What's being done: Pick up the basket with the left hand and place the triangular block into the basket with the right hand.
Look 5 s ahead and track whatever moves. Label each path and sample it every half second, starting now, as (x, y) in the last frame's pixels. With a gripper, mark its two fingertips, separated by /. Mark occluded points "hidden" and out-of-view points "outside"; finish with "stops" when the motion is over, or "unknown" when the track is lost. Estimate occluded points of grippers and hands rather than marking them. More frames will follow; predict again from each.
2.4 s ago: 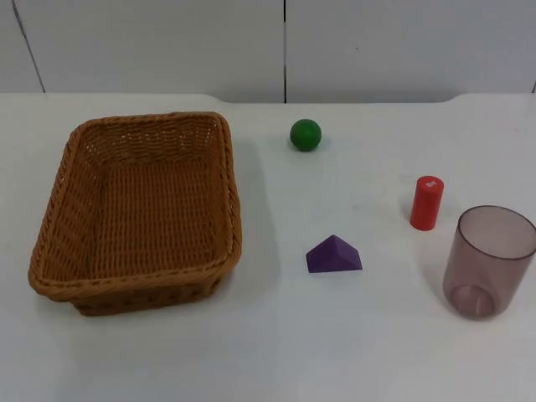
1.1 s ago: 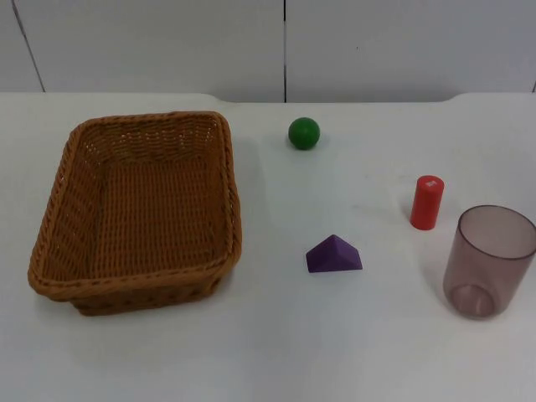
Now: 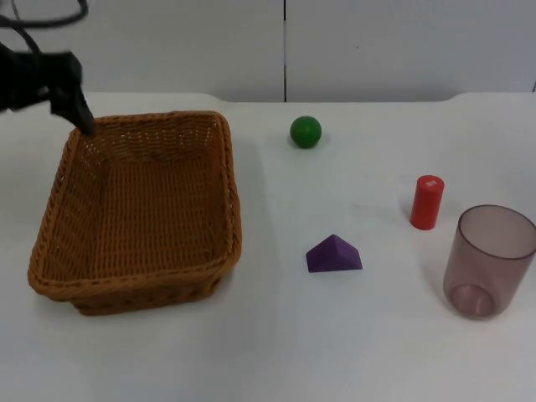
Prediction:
brown wicker basket: (139, 212) (139, 212) (139, 212) (140, 215) (143, 191) (163, 156) (155, 113) (140, 92) stops
robot's left gripper: (10, 159)/(88, 136) (49, 208)/(118, 187) (54, 239)/(119, 219) (78, 237)/(88, 233) (56, 201)/(66, 198) (88, 160)/(98, 153) (73, 106)/(82, 98) (66, 106)/(75, 97) stops
robot's right gripper: outside outside outside outside outside outside outside (385, 118)/(405, 71) (356, 214)/(366, 171) (341, 257)/(350, 209) (341, 268)/(350, 220)

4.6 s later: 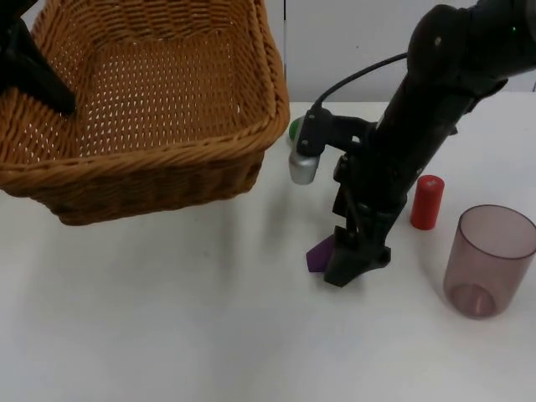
brown wicker basket: (140, 94) (140, 94) (140, 94) (140, 94) (188, 106) (233, 118) (235, 119) (231, 122) stops
purple triangular block: (333, 255) (333, 255) (332, 252) (354, 157) hidden hidden (264, 38) (266, 107) stops
robot's left gripper: (65, 105)/(75, 97) (65, 106)/(74, 98) (65, 106)/(74, 98) (65, 106)/(74, 98) (86, 111)/(95, 102) (158, 122)/(168, 115) (156, 123)/(167, 116) stops
robot's right gripper: (340, 256)/(349, 208) (342, 268)/(350, 220) (343, 249)/(347, 233) (355, 153)/(367, 140) outside outside (262, 41)/(288, 32) (245, 71)/(311, 41) (241, 8)/outside outside outside

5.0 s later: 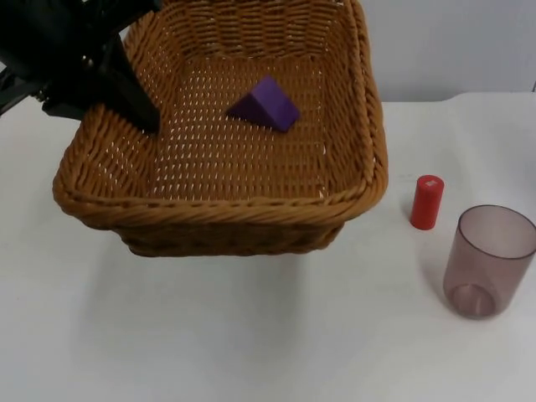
brown wicker basket: (230, 121) (238, 152) (269, 202) (279, 228) (285, 223) (288, 237) (289, 244) stops
purple triangular block: (265, 106) (263, 134) (285, 188) (293, 216) (299, 211) (303, 222) (305, 230) stops
robot's left gripper: (153, 125)/(163, 118) (163, 158)/(172, 151) (203, 231)/(212, 227) (218, 231)/(226, 227) (219, 230)/(228, 226) (224, 249)/(233, 245) (201, 257)/(263, 224) (122, 136)/(200, 116) outside outside outside

